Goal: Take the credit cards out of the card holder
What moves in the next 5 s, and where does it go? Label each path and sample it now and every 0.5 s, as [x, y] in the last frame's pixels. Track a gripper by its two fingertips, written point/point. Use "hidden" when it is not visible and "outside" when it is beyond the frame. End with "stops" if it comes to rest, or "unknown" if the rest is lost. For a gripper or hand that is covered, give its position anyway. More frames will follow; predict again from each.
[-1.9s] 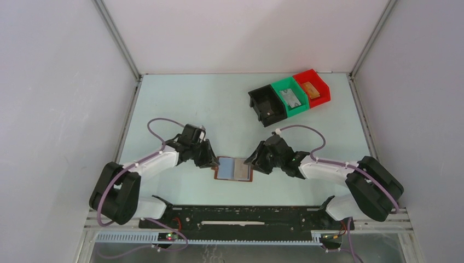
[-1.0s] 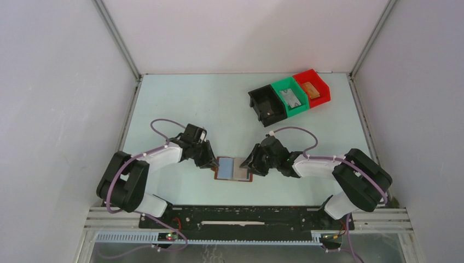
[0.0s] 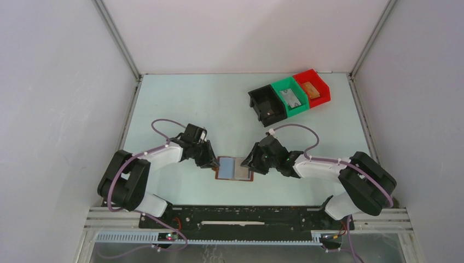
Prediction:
robot's left gripper: [216, 166]/[219, 165] [216, 166]/[219, 165] [216, 166]/[219, 165] [216, 166]/[219, 165] [216, 166]/[219, 165] [210, 164]/[213, 162] [200, 148]/[205, 145] [227, 158]/[233, 155] [233, 166]/[238, 163] [234, 169]/[239, 167] [235, 169]/[238, 167]
robot's right gripper: [242, 165]/[249, 168] [241, 166]/[249, 170] [239, 166]/[246, 170] [237, 166]/[245, 170] [233, 165]/[241, 168] [220, 161]/[228, 163] [219, 162]/[226, 164] [237, 162]/[244, 164] [243, 163]/[248, 165] stops

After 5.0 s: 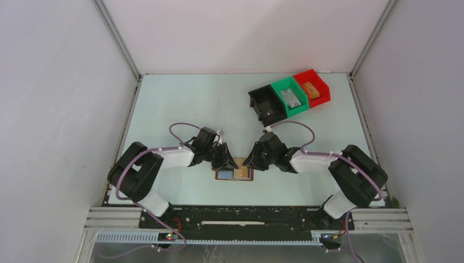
brown card holder: [234, 169] [233, 169] [232, 169] [231, 168] [229, 168] [225, 169] stops
orange credit card: [241, 169] [239, 169] [238, 169] [237, 168] [235, 168] [231, 169] stops
robot's left gripper: [235, 169]/[238, 168] [233, 170]/[237, 168] [232, 169]/[234, 168] [232, 169]/[232, 169] [230, 167]/[230, 167] [224, 169]/[225, 168] stops
robot's right gripper: [243, 165]/[248, 166] [243, 165]/[247, 166] [242, 165]/[245, 167] [242, 165]/[245, 166] [246, 165]/[249, 166] [249, 164]/[251, 166] [247, 166]/[250, 168] [238, 168]/[241, 169] stops

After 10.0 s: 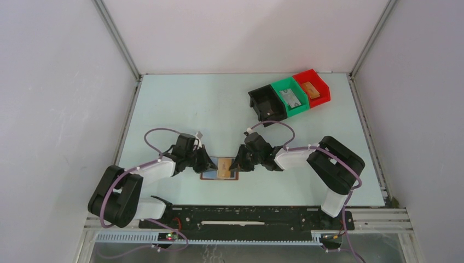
brown card holder: [219, 169] [222, 169] [230, 169] [233, 169] [233, 169] [233, 169] [232, 170] [232, 170] [229, 170] stops
orange credit card: [224, 168] [228, 168] [236, 168] [239, 168] [239, 168] [239, 168] [238, 168] [236, 169] [233, 168] stops
robot's left gripper: [217, 168]/[217, 168] [215, 168]/[215, 168] [228, 171]/[228, 171] [228, 166]/[231, 165] [229, 167]/[233, 166] [229, 168]/[232, 167] [230, 167]/[232, 166] [231, 167]/[231, 167] [226, 166]/[226, 166] stops
robot's right gripper: [230, 169]/[231, 169] [231, 168]/[232, 168] [247, 167]/[247, 167] [254, 163]/[255, 163] [242, 164]/[243, 164] [243, 162]/[245, 163] [240, 159]/[242, 160] stops

